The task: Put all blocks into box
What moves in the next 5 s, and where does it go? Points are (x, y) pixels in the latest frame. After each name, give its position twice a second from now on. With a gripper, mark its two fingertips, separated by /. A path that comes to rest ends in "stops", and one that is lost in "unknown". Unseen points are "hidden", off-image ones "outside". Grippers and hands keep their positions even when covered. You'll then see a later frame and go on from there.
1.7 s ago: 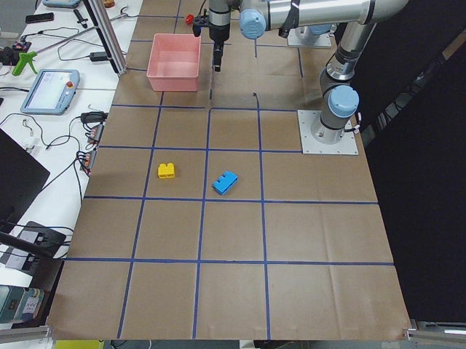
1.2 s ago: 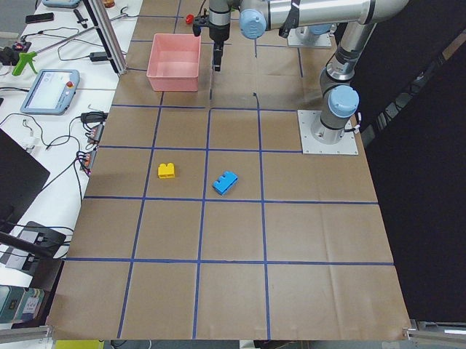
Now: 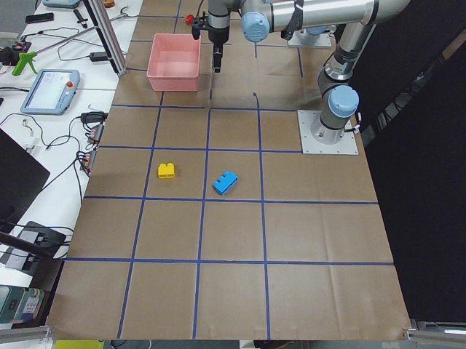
blue block: (225, 182) (225, 182) (225, 182) (225, 182) (225, 182) (225, 182) (225, 182) (224, 175) (219, 152) (207, 124) (190, 94)
robot's left gripper: (217, 73)/(218, 58) (211, 102)/(214, 86) (213, 155)/(209, 136) (215, 183)/(201, 169) (223, 187)/(208, 176) (229, 191)/(214, 180) (227, 195)/(213, 184) (224, 192)/(214, 184) (222, 174)/(212, 166) (201, 121)/(189, 115) (182, 80)/(170, 76)
robot's right gripper: outside outside outside outside outside (240, 1)/outside (237, 4)/outside (233, 7)/outside (232, 9)/(228, 2) (232, 9)/(228, 2) (227, 5)/outside

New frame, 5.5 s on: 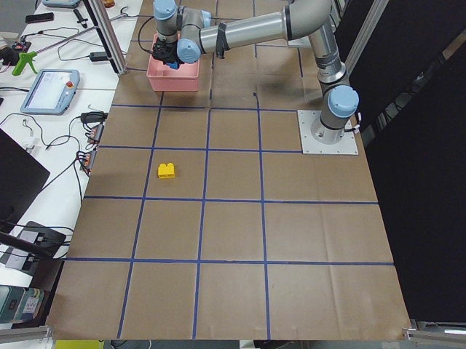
blue block: (173, 63) (179, 68) (182, 72) hidden hidden hidden (183, 73) stops
green block: hidden hidden hidden hidden (181, 27) (179, 42) (177, 64) stops
robot's left gripper: (177, 69)/(165, 66) (181, 74)/(169, 72) (183, 74)/(166, 69) (179, 78)/(162, 69) (183, 108)/(171, 95) (185, 151)/(179, 134) (175, 177)/(174, 159) (169, 180)/(170, 162) stops
robot's right gripper: outside outside outside (191, 7)/(193, 1) (179, 26)/(182, 20) (176, 49)/(180, 42) (175, 49)/(179, 39) (174, 24)/(178, 16) outside outside (190, 2)/outside

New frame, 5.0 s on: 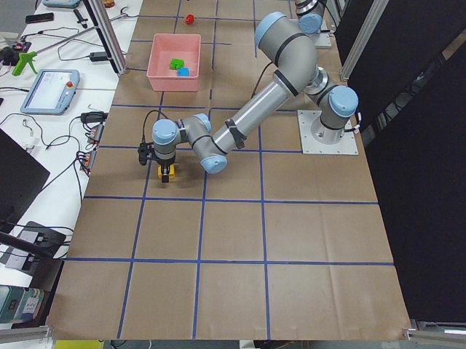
yellow block: (166, 171) (168, 171) (169, 153) (168, 127) (167, 103) (166, 79) (165, 55) (165, 60) (165, 63) hidden hidden
red block: (189, 19) (189, 19) (189, 19) (189, 19) hidden hidden hidden hidden hidden (180, 11) (181, 18)
robot's left gripper: (166, 180)/(167, 161) (171, 176)/(171, 163) (178, 172)/(177, 161) (175, 129)/(170, 120) (177, 78)/(167, 71) (172, 59)/(160, 55) (172, 55)/(160, 51) (170, 56)/(154, 48) (166, 72)/(152, 60) (174, 93)/(167, 78) (193, 89)/(194, 74)
robot's right gripper: (190, 2)/outside (189, 12)/(178, 7) (195, 24)/(183, 19) (196, 25)/(184, 20) (193, 23)/(188, 20) (190, 20)/(186, 18) (182, 4)/(178, 1) outside (180, 4)/(180, 1) (179, 26)/(179, 22) (179, 50)/(180, 46)

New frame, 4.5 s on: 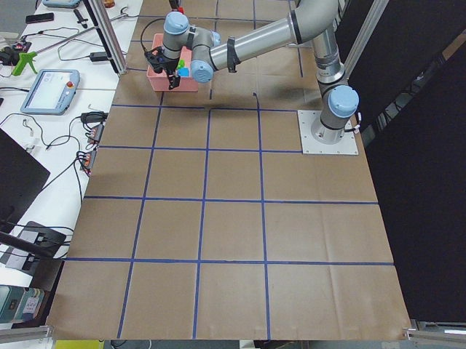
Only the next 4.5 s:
red block: (180, 11) (181, 18) (182, 26) (183, 33) (187, 44) (192, 55) stops
robot's left gripper: (174, 93)/(167, 78) (193, 89)/(194, 74) (212, 69)/(215, 55) (221, 57)/(225, 44) (223, 51)/(225, 36) (226, 45)/(227, 30) (228, 44)/(228, 29) (226, 43)/(225, 28) stops
robot's right gripper: (179, 26)/(179, 22) (179, 50)/(180, 46) (178, 50)/(181, 40) (181, 44)/(184, 34) (185, 45)/(189, 36) (172, 39)/(176, 29) (167, 22)/(169, 11) outside outside outside

